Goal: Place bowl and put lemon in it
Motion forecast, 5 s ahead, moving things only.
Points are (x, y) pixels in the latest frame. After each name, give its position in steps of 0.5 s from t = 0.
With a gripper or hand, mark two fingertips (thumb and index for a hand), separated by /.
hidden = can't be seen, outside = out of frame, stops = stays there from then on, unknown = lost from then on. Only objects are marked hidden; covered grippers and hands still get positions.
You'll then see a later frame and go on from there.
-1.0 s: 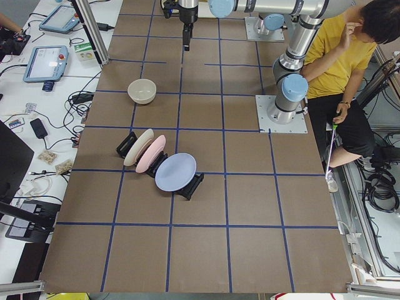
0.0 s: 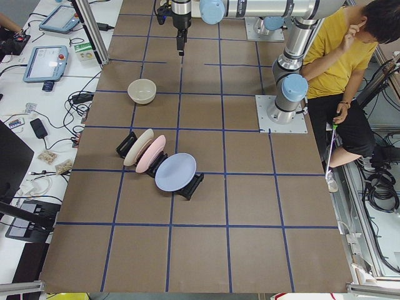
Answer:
cream bowl: (142, 91) (142, 91) (142, 91) (142, 91) (142, 91) (142, 90) (144, 84) (151, 75) (166, 61) (175, 54) (179, 56)
left gripper: (181, 56)/(181, 52) (163, 76)/(164, 71) (146, 96)/(147, 90) (138, 108)/(140, 101) (140, 108)/(141, 102) (140, 103)/(141, 99) (142, 97)/(143, 93) (149, 86)/(150, 83) (164, 71)/(164, 68) (173, 64)/(174, 61) (177, 65)/(178, 62)
hand on the left: (356, 33)/(360, 27) (357, 37)/(363, 34) (358, 41)/(365, 41) (360, 54)/(368, 55) (354, 79)/(361, 82) (339, 111)/(341, 116) (334, 121)/(335, 126) (333, 123)/(334, 128) (334, 122)/(334, 128) stops

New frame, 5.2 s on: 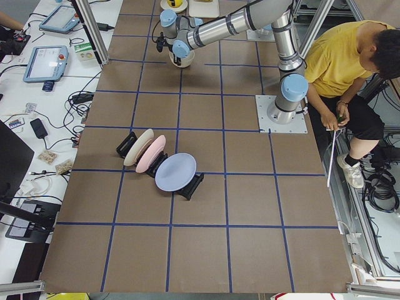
yellow lemon: (175, 2) (176, 15) (176, 28) (177, 41) (178, 49) (180, 54) stops
left gripper: (179, 66)/(179, 62) (181, 62)/(182, 58) (184, 58)/(184, 54) (186, 54)/(187, 49) (188, 52)/(188, 48) stops
right gripper: (174, 6)/(175, 0) (175, 19)/(176, 13) (175, 32)/(177, 26) (176, 45)/(177, 38) (177, 53)/(179, 46) (178, 58)/(180, 51) (178, 59)/(180, 51) (179, 59)/(181, 51) outside outside outside
hand on the right: (341, 118)/(338, 124) (339, 116)/(336, 123) (338, 115)/(335, 121) (336, 114)/(333, 120) (337, 114)/(333, 120) (339, 114)/(336, 121) (344, 117)/(343, 123) (348, 119)/(350, 124) stops

